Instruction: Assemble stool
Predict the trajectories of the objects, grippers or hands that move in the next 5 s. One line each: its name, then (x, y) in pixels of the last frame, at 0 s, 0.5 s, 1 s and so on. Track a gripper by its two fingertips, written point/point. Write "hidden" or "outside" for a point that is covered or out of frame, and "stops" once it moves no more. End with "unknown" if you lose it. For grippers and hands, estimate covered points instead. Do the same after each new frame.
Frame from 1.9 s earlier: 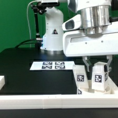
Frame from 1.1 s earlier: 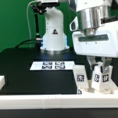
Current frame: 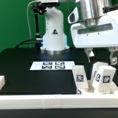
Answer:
robot gripper: (92, 62)/(113, 65) (88, 63)/(117, 63) (87, 64)/(117, 61) (90, 63)/(116, 60) (94, 64)/(113, 59) (100, 65)/(106, 60) (106, 65)/(99, 60) (113, 72)/(98, 65) (110, 74)/(99, 68) (108, 74)/(100, 69) (104, 74)/(102, 69)

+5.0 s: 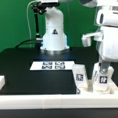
white stool leg: (80, 77) (80, 77) (80, 77) (81, 77) (81, 78) (83, 79) (84, 79) (84, 79) (84, 79) (83, 80) (82, 80)
white stool leg: (100, 73) (101, 74) (100, 73) (97, 73) (95, 73) (93, 73) (92, 73) (92, 73) (93, 73) (92, 73) (91, 73)
robot gripper: (104, 74)/(102, 69) (102, 73)/(105, 69) (98, 73)/(108, 69) (97, 73)/(112, 70) (97, 72)/(115, 72) (96, 71)/(114, 73) (97, 70)/(112, 74) (100, 70)/(110, 75) (102, 69)/(108, 75) (101, 67)/(110, 74) (101, 65)/(112, 73)

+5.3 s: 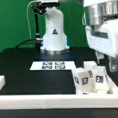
white stool leg: (82, 80) (82, 80) (82, 80) (82, 80) (82, 80) (82, 80) (82, 80) (82, 80) (79, 79) stops
round white stool seat: (93, 92) (93, 92) (93, 92) (93, 92) (93, 92) (93, 92) (93, 92) (93, 92) (91, 92) stops
robot gripper: (101, 63)/(113, 72) (96, 65)/(116, 69) (93, 66)/(117, 66) (92, 67)/(117, 64) (94, 69)/(115, 64) (96, 71)/(110, 65) (95, 73)/(107, 67) (96, 75)/(105, 70) (96, 74)/(105, 70) (93, 74)/(108, 71) (92, 73)/(109, 73)

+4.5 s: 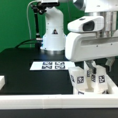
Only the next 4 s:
white stool leg: (99, 79) (100, 79) (101, 79) (103, 79) (106, 80) (107, 80) (108, 80) (108, 80) (107, 80)
white stool leg: (78, 79) (78, 79) (80, 78) (81, 78) (81, 79) (82, 79) (84, 80) stops
white stool leg: (90, 73) (90, 73) (91, 72) (94, 73) (95, 73) (94, 73) (92, 73) (92, 73) (91, 74)
round white stool seat: (90, 91) (90, 91) (91, 91) (93, 91) (94, 91) stops
robot gripper: (93, 74)/(108, 71) (92, 73)/(109, 73) (93, 73)/(110, 74) (96, 72)/(109, 75) (99, 71)/(109, 75) (102, 71)/(108, 76) (107, 70)/(106, 76) (110, 71)/(104, 76) (110, 67)/(104, 75)

